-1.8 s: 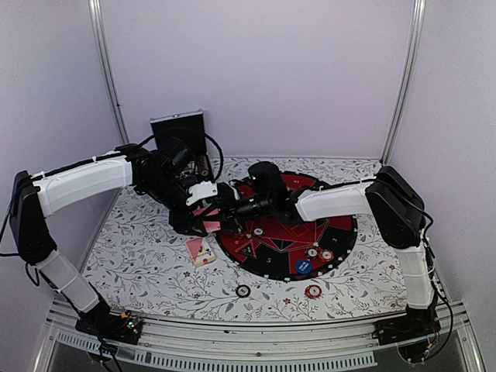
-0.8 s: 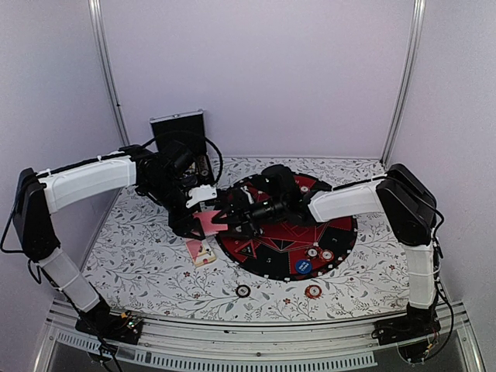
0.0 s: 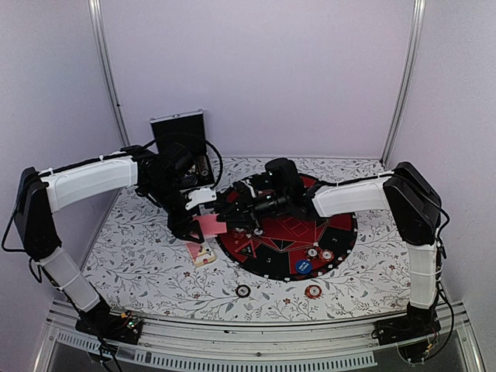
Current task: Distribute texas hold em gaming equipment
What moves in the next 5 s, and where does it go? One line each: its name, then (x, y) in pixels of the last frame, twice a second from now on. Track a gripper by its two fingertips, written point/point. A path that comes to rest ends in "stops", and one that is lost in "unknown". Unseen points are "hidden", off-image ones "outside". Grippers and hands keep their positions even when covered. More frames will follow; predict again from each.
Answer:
red-backed playing card: (212, 224) (211, 224) (210, 223) (210, 222) (215, 223) (237, 208) (246, 200) (243, 203) (237, 210) stops
robot's right gripper: (219, 219)/(221, 222) (223, 217)/(223, 217) (219, 215)/(222, 221) (217, 222)/(220, 226) (223, 225)/(224, 226) (244, 211)/(244, 211) (259, 194)/(259, 194) (250, 205)/(250, 206) (243, 213)/(244, 214) (242, 205)/(251, 215) (257, 199)/(272, 212)

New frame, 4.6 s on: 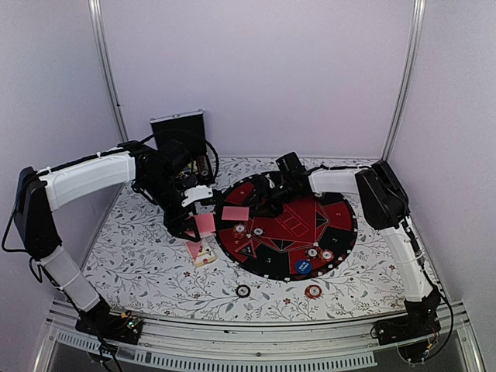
red-backed playing card: (201, 223) (201, 223) (202, 222) (203, 221) (204, 219) (205, 219) (213, 219) (218, 218) (223, 217) (227, 215) (234, 211)
red-backed playing card with yellow face: hidden hidden hidden hidden hidden hidden (207, 220) (210, 220) (212, 219) (214, 218) (220, 215)
robot's right gripper: (244, 204)/(255, 214) (256, 197)/(270, 210) (224, 203)/(235, 221) (214, 210)/(224, 227) (200, 211)/(209, 228) (193, 219)/(200, 231) (206, 217)/(211, 226) (214, 215)/(218, 223) (218, 212)/(220, 216) (223, 214)/(224, 214) (231, 208)/(231, 208)

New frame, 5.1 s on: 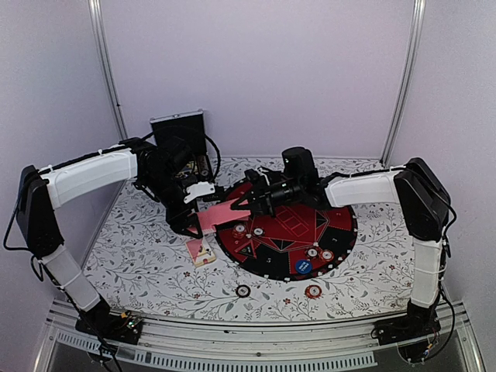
red-backed playing card: (236, 210) (243, 213) (244, 207) (224, 212) (219, 216) (216, 220) (218, 221) (221, 222) (223, 224) stops
red-backed playing card with yellow face: (222, 214) (229, 218) (229, 212) (211, 215) (208, 218) (208, 221) (209, 220) (211, 219) (215, 222) (214, 226) (214, 227)
robot's right gripper: (233, 208)/(233, 208) (240, 213)/(240, 213) (240, 207)/(241, 208) (219, 209)/(219, 210) (213, 215)/(213, 216) (209, 212)/(214, 221) (213, 214)/(223, 227) (211, 213)/(223, 226) (210, 214)/(222, 225) (212, 217)/(222, 225) (215, 218)/(221, 222)

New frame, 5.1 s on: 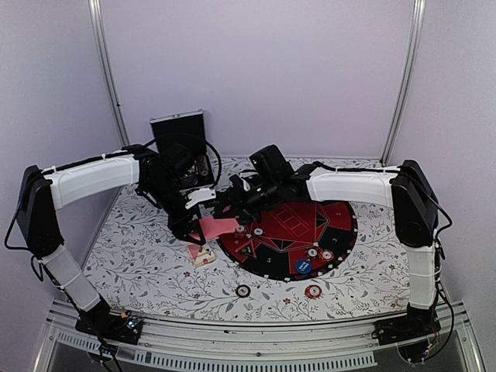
red-backed deck of cards: (205, 230) (205, 231) (207, 228) (206, 226) (200, 220) stops
red-backed playing card: (223, 226) (223, 222) (225, 222) (225, 219) (224, 218) (222, 218) (220, 217) (222, 218) (223, 216) (220, 213) (218, 210)
red-backed playing card with yellow face: (214, 227) (214, 226) (216, 222) (216, 220) (212, 216) (212, 217) (211, 216) (212, 217) (214, 215) (212, 213) (211, 211)
robot's left gripper: (202, 228)/(204, 243) (203, 230)/(205, 244) (204, 226)/(207, 240) (205, 223)/(208, 236) (199, 217)/(203, 230) stops
robot's right gripper: (215, 217)/(220, 222) (213, 212)/(217, 216) (216, 214)/(221, 218) (217, 208)/(222, 214) (220, 212)/(225, 217) (219, 210)/(222, 214) (216, 210)/(219, 213) (216, 212)/(224, 219) (219, 208)/(228, 215) (218, 200)/(226, 207) (217, 201)/(223, 206)

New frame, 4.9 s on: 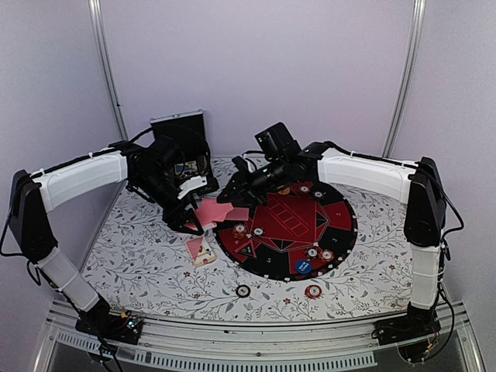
red-backed deck of cards: (201, 219) (201, 220) (201, 221) (201, 221) (201, 221) (200, 221) (200, 219) (199, 220) (198, 221) (196, 222) (180, 225)
red-backed playing card: (218, 210) (218, 213) (219, 214) (219, 215) (218, 215) (218, 214) (219, 214) (218, 212) (219, 214) (221, 222) (206, 228)
red-backed playing card with yellow face: (211, 211) (211, 213) (211, 214) (212, 215) (212, 215) (211, 215) (211, 213) (210, 213) (211, 215) (216, 224) (200, 231)
robot's left gripper: (200, 219)/(202, 232) (200, 219)/(202, 232) (200, 219)/(202, 233) (201, 219)/(203, 233) (200, 220)/(202, 234) (200, 219)/(202, 234) (200, 218)/(202, 232) (200, 218)/(202, 233) (200, 219)/(201, 233) (198, 220)/(200, 234) (185, 219)/(187, 235)
robot's right gripper: (218, 201)/(223, 205) (216, 204)/(224, 210) (216, 206)/(226, 212) (214, 209)/(223, 216) (215, 206)/(225, 214) (221, 210)/(226, 214) (223, 210)/(230, 214) (222, 206)/(226, 209) (222, 206)/(227, 209) (229, 219)/(229, 219) (215, 216)/(215, 216)

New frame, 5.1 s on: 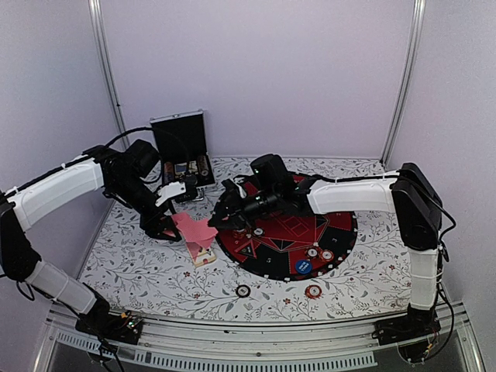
red-backed deck of cards: (176, 226) (169, 228) (169, 225) (176, 219) (182, 220) (187, 220) stops
red-backed playing card: (201, 230) (199, 226) (213, 218) (252, 203) (291, 191) (317, 184) (316, 189) (313, 177) (312, 182) (311, 181) (307, 184)
red-backed playing card with yellow face: (195, 233) (196, 245) (209, 275) (212, 283) stops
robot's left gripper: (177, 223)/(179, 238) (167, 228)/(169, 243) (166, 221)/(169, 236) (180, 219)/(182, 233) (186, 218)/(188, 233) stops
robot's right gripper: (210, 224)/(210, 224) (208, 218)/(208, 218) (220, 211)/(220, 211) (285, 181)/(285, 181) (329, 179)/(329, 179) (326, 181)/(326, 181) (326, 184)/(326, 184) (323, 169)/(323, 169) (323, 180)/(323, 180) (318, 181)/(319, 182) (320, 163)/(333, 175)

